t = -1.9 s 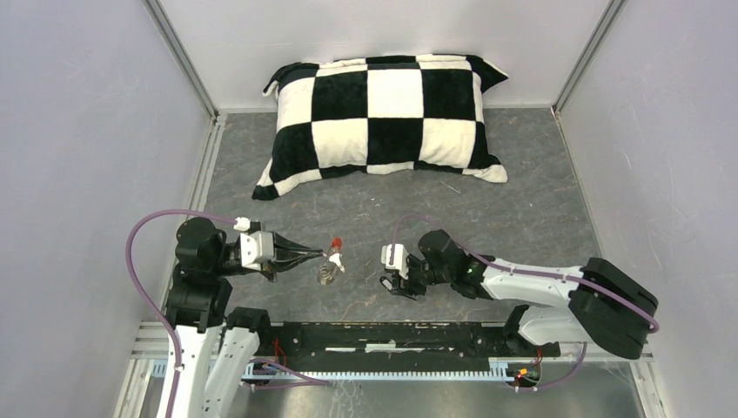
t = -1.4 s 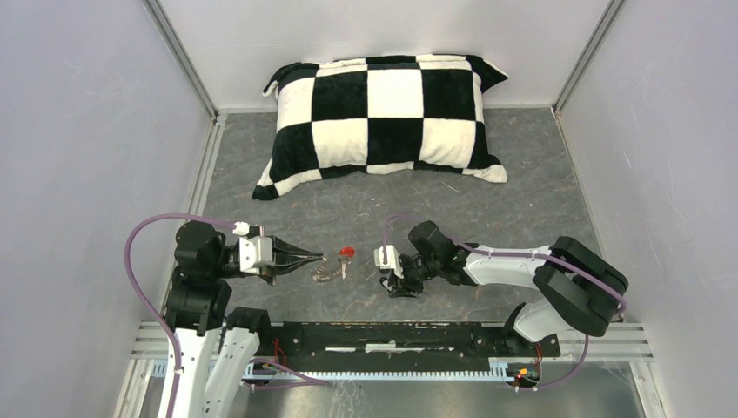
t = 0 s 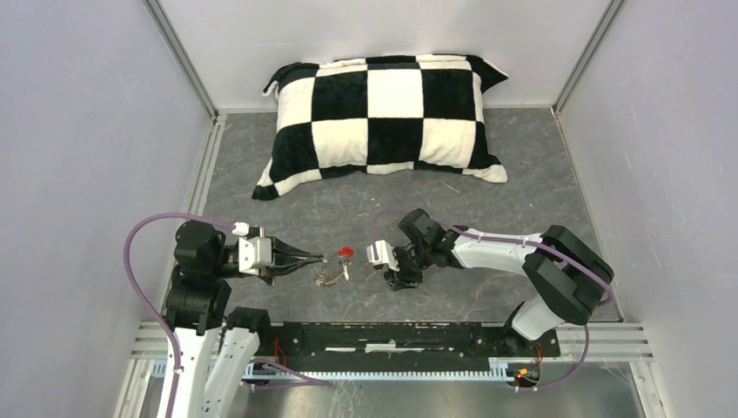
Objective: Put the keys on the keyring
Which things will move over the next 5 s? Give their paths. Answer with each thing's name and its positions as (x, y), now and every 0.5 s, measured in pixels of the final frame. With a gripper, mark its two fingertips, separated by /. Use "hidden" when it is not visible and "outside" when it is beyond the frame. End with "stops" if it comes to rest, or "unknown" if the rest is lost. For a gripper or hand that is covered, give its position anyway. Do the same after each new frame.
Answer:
black-headed key: (391, 279) (392, 274) (391, 268) (382, 287) (372, 290) (370, 290) (370, 290) (370, 290) (370, 290) (369, 289) (367, 284)
robot's right gripper: (393, 288)/(390, 279) (392, 285)/(392, 285) (386, 264)/(386, 264) (380, 286)/(380, 286) (378, 286)/(381, 265) (384, 278)/(399, 251) (385, 267)/(394, 240) (378, 286)/(376, 271) (371, 286)/(369, 272) (371, 286)/(369, 276) (368, 277)/(368, 277)

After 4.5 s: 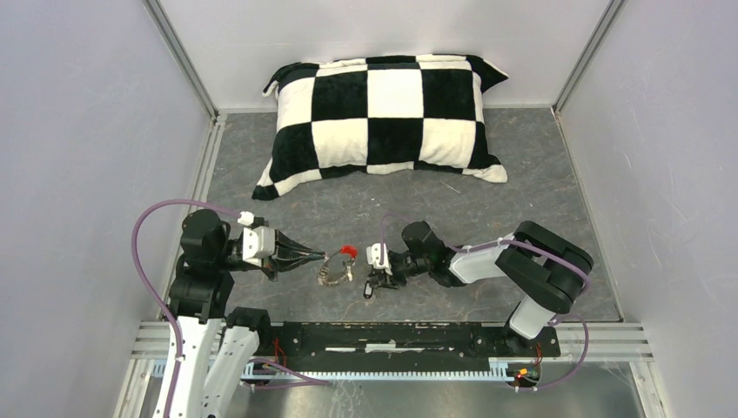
black-headed key: (369, 289) (367, 284) (368, 277) (376, 272) (369, 260) (354, 259) (345, 266) (341, 267) (339, 267) stops
robot's right gripper: (370, 285)/(369, 276) (368, 277)/(368, 277) (367, 276)/(367, 276) (379, 269)/(379, 269) (370, 252)/(370, 252) (353, 254)/(353, 254) (343, 264)/(343, 264) (339, 265)/(339, 265) stops

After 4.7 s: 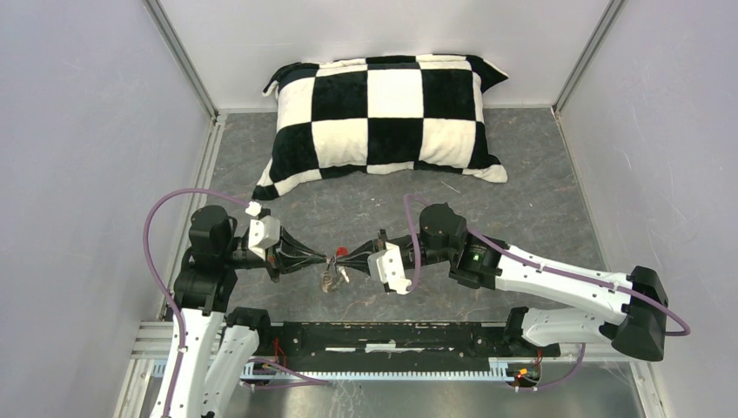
black-headed key: (336, 266) (334, 266) (332, 266) (333, 265) (333, 264) (339, 273) (377, 314) stops
robot's right gripper: (336, 262)/(336, 262) (333, 264)/(333, 264) (331, 264)/(331, 264) (333, 258)/(333, 258) (333, 258)/(333, 258) (326, 257)/(326, 257) (372, 263)/(374, 242) (396, 316)/(391, 288) (396, 325)/(388, 310) (391, 321)/(386, 314) (389, 321)/(384, 313)

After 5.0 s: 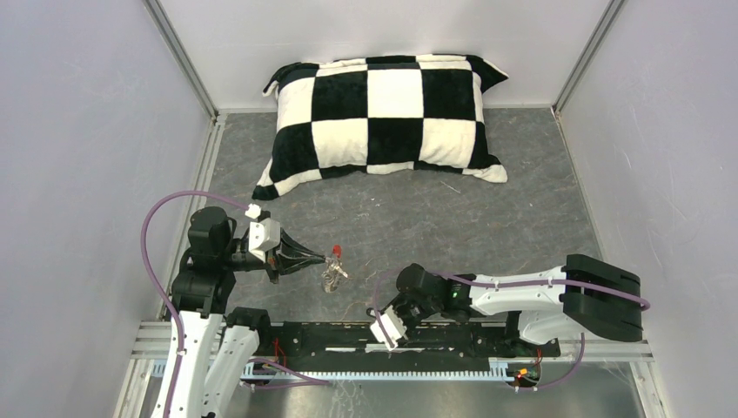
black-headed key: (375, 313) (375, 313) (375, 312) (377, 310) hidden hidden (389, 281) (389, 281) (390, 282) (387, 278) (376, 261)
robot's right gripper: (388, 321)/(384, 313) (390, 324)/(384, 315) (386, 322)/(385, 320) (382, 319)/(382, 319) (380, 303)/(380, 303) (379, 281)/(379, 281) (383, 277)/(383, 277) (381, 275)/(381, 275) (382, 276)/(382, 276) (381, 271)/(381, 271) (373, 253)/(373, 253)

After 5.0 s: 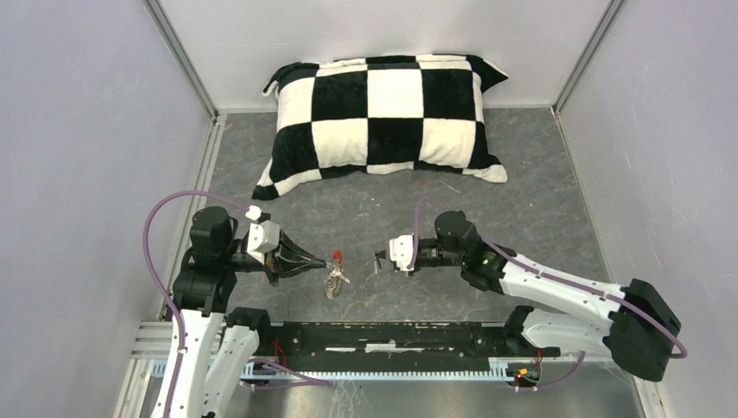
black-headed key: (377, 261) (355, 268) (349, 273) (345, 274) (342, 271) (339, 269) (336, 268) (334, 267) hidden hidden hidden
robot's right gripper: (375, 255)/(375, 255) (355, 260)/(355, 260) (348, 267)/(348, 267) (344, 267)/(344, 267) (339, 268)/(339, 268) (338, 269)/(338, 269) (335, 267)/(335, 267) (331, 262)/(331, 262) (327, 259)/(327, 259) (323, 255)/(323, 255) (319, 253)/(319, 253)

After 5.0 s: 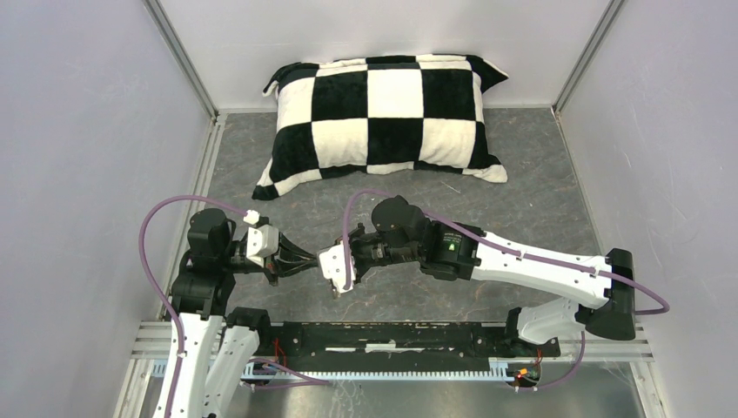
metal keyring with red tag: (334, 276) (334, 278) (333, 278) (332, 277) (331, 265) (331, 253) (330, 243) (330, 245) stops
black-headed key: hidden hidden hidden (330, 263) (329, 253) (327, 243) (326, 234) (325, 239) stops
robot's left gripper: (325, 261)/(325, 261) (325, 263)/(325, 263) (325, 263)/(325, 263) (325, 263)/(325, 263) (326, 246)/(326, 246) (326, 236)/(326, 236) (321, 225)/(321, 225) stops
robot's right gripper: (319, 253)/(319, 253) (321, 257)/(319, 253) (325, 257)/(323, 251) (319, 246)/(317, 239) (320, 221)/(319, 212) (341, 195)/(343, 175) (333, 223)/(333, 203) (322, 230)/(321, 214) (321, 236)/(320, 222) stops

